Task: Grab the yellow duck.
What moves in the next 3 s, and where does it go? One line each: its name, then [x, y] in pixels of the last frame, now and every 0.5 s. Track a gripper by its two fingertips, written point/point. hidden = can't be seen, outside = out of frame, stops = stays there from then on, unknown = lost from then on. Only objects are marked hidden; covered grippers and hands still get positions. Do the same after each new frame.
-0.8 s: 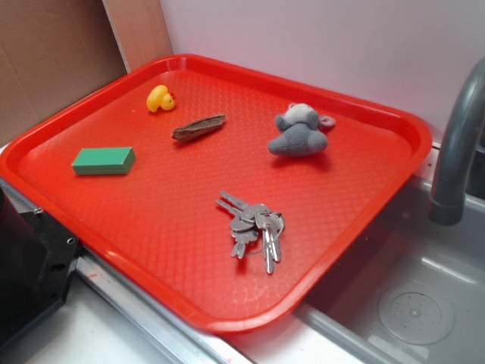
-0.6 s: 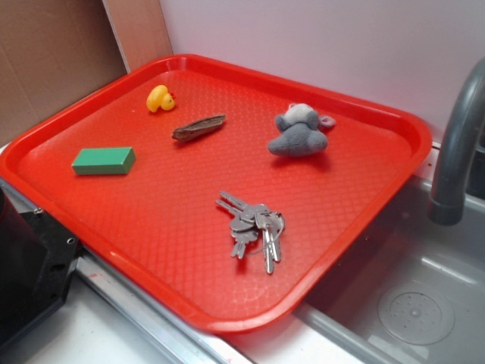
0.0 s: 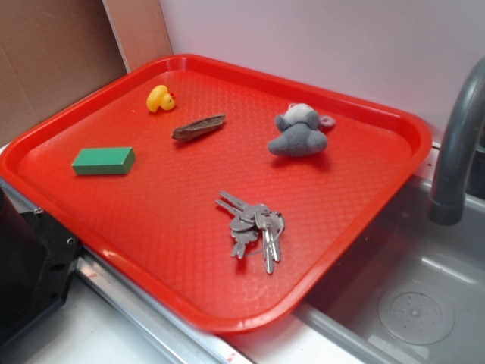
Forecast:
yellow rubber duck: [160, 99] [160, 99] [160, 99] [160, 100] [161, 101] [135, 67] [89, 11]
robot's right gripper: outside outside [142, 29]/[171, 48] [153, 92]/[182, 110] [156, 99]/[179, 114] [146, 85]/[165, 97] [95, 2]/[120, 3]

